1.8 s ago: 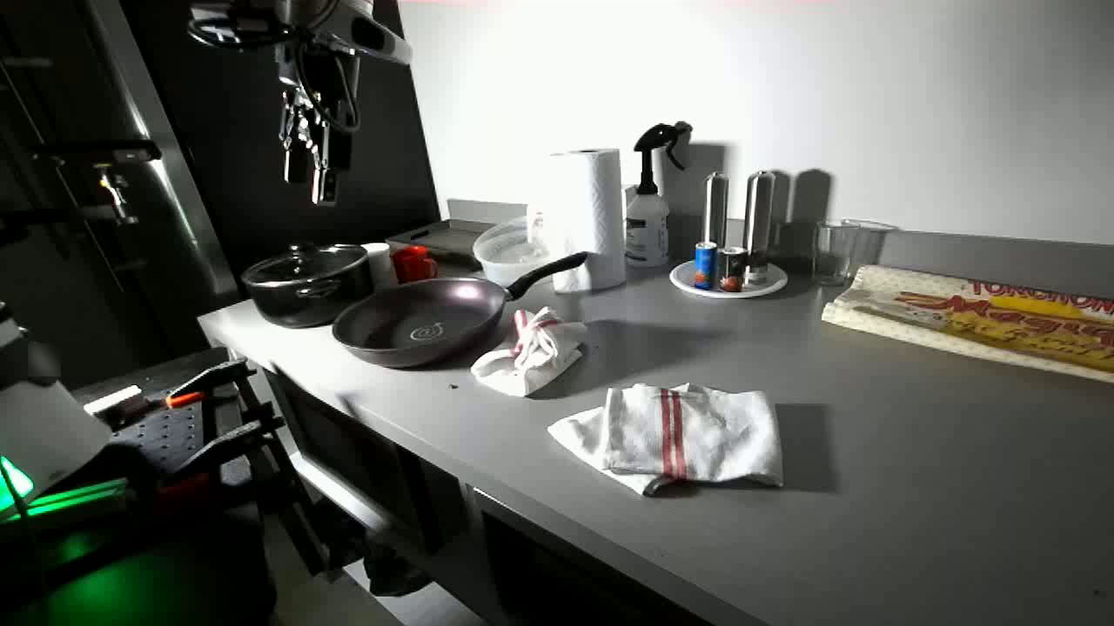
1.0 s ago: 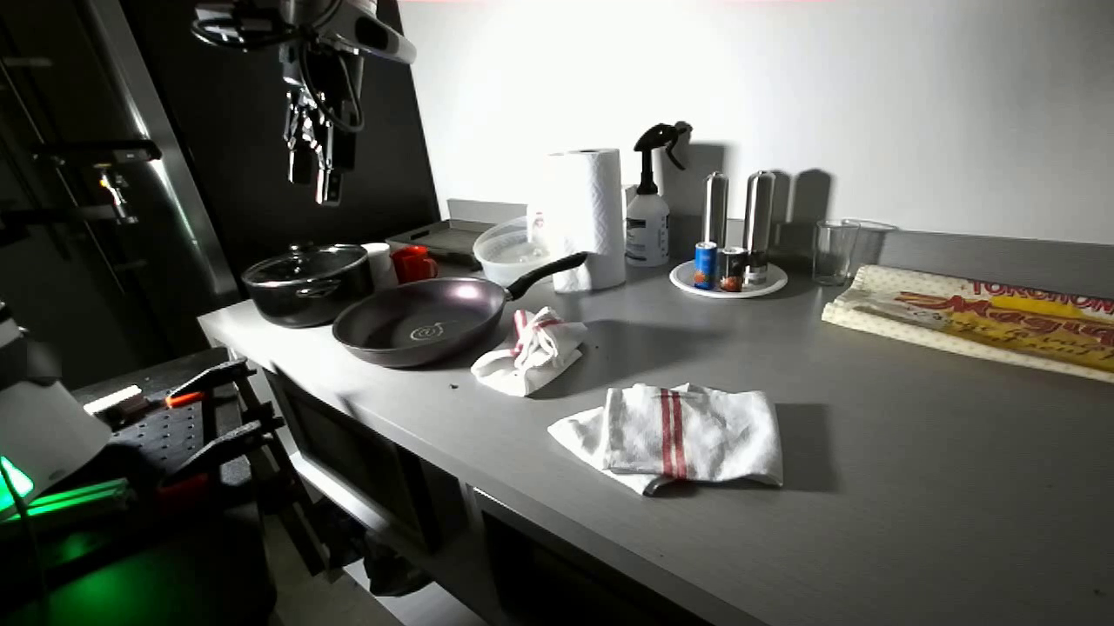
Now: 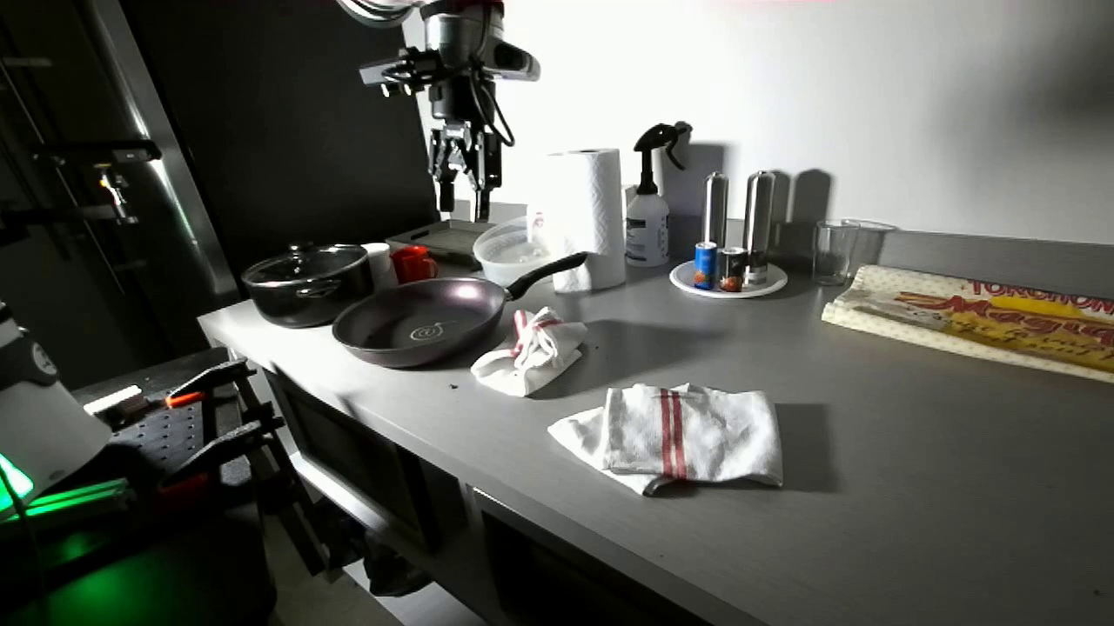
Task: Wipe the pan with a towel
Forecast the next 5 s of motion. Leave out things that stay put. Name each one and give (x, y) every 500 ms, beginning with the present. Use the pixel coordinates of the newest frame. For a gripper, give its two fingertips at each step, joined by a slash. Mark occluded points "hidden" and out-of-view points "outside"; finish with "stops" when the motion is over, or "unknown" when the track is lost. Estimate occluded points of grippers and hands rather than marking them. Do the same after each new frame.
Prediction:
crumpled white towel with red stripes: (531, 353) (531, 353) (531, 353) (531, 353) (531, 353) (531, 353) (532, 353) (533, 352) (534, 351) (525, 314) (515, 272)
gripper: (482, 224)/(450, 214) (546, 237)/(509, 232) (572, 262)/(531, 258) (574, 295)/(529, 290) (562, 314)/(516, 307) (558, 339)/(510, 333) (553, 362)/(504, 356) (546, 369)/(519, 367) (543, 361)/(534, 361) (546, 326)/(537, 326) (520, 275)/(512, 275)

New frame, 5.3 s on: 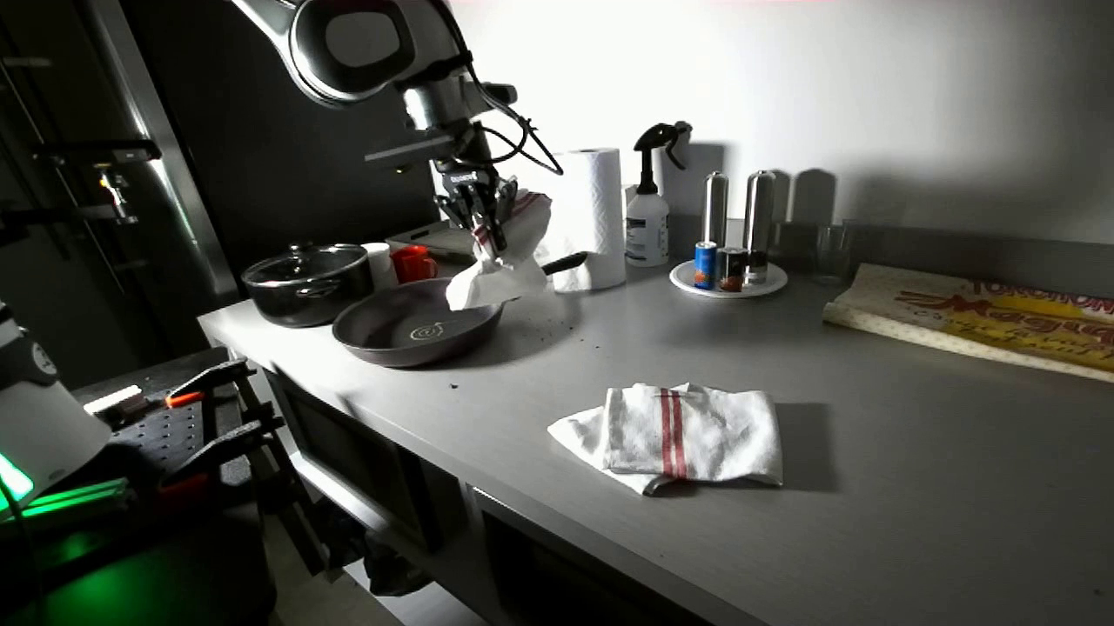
crumpled white towel with red stripes: (501, 254) (460, 266) (436, 287) (435, 296) (431, 308) (417, 317) (404, 317) (393, 318) (413, 315) (422, 312) (427, 307)
gripper: (502, 254)/(494, 255) (461, 256)/(453, 257) (438, 292)/(430, 292) (439, 289)/(431, 290) (434, 308)/(426, 308) (417, 335)/(409, 336) (409, 339)/(401, 339) (392, 329)/(384, 331) (407, 326)/(399, 328) (452, 328)/(444, 328) (460, 326)/(453, 327)

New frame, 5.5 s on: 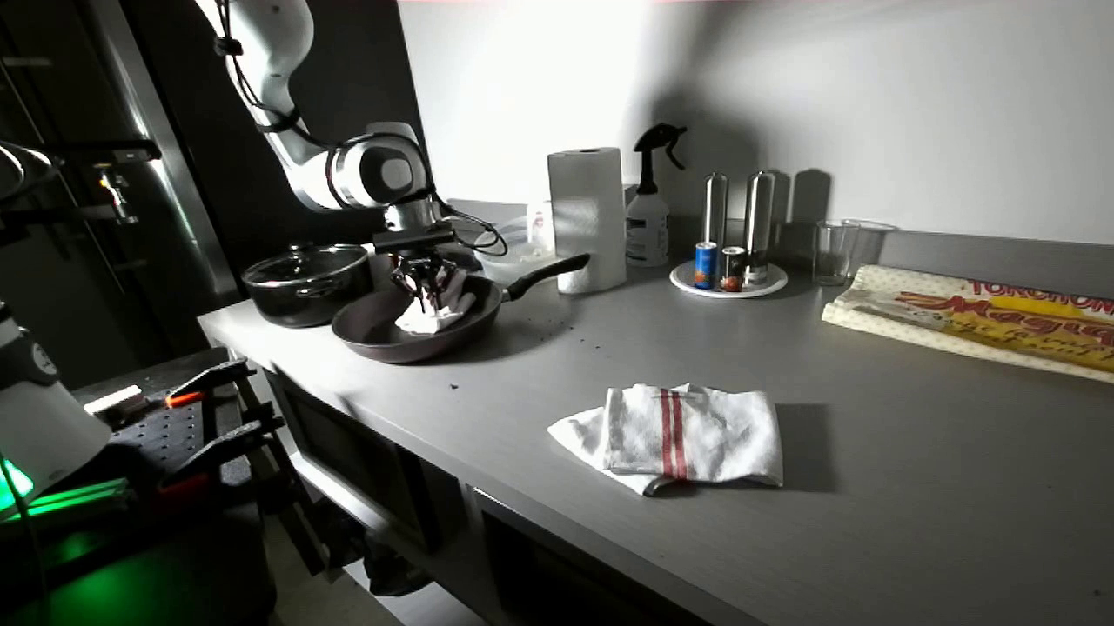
crumpled white towel with red stripes: (433, 303) (418, 304) (410, 312) (408, 318) (421, 317) (433, 314) (423, 311) (407, 308) (406, 301) (408, 292) (420, 278)
gripper: (438, 311)/(431, 313) (423, 310)/(416, 311) (408, 321)/(400, 322) (408, 337)/(400, 337) (427, 340)/(419, 341) (438, 331)/(430, 333) (426, 320)/(419, 322) (405, 315)/(398, 317) (401, 316)/(393, 319) (405, 303)/(398, 306) (423, 271)/(416, 274)

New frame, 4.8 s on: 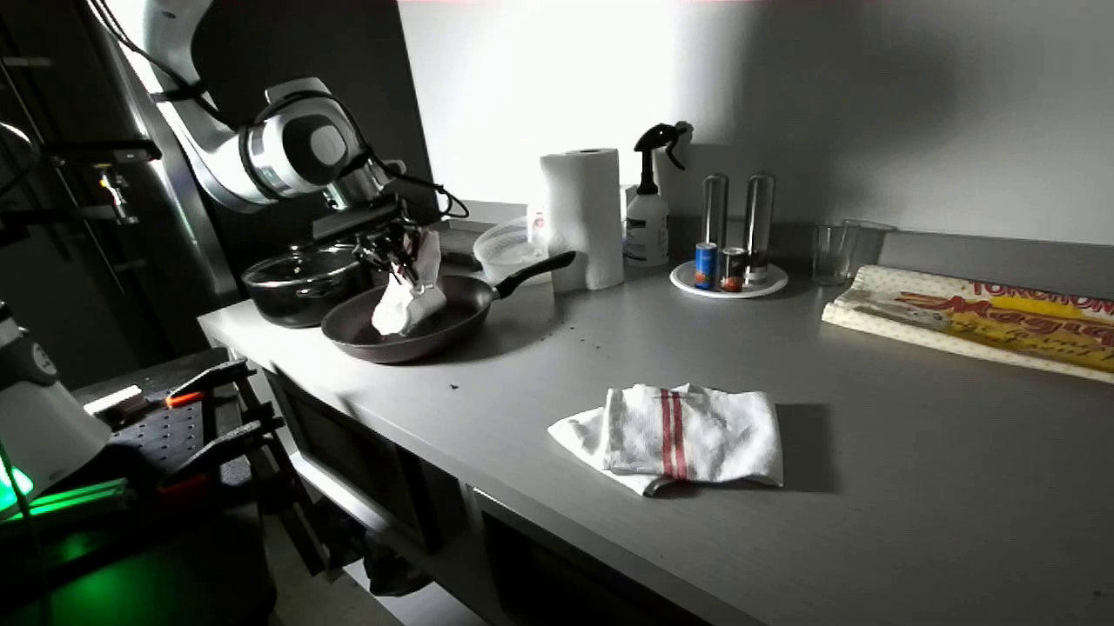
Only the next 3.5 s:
crumpled white towel with red stripes: (409, 287) (437, 269) (464, 272) (488, 289) (505, 317) (508, 347) (508, 361) (510, 363)
gripper: (416, 281)/(408, 283) (438, 266)/(431, 268) (462, 275)/(455, 275) (478, 291)/(471, 290) (495, 318)/(488, 315) (498, 361)/(492, 358) (508, 374)/(493, 364) (513, 361)/(481, 342)

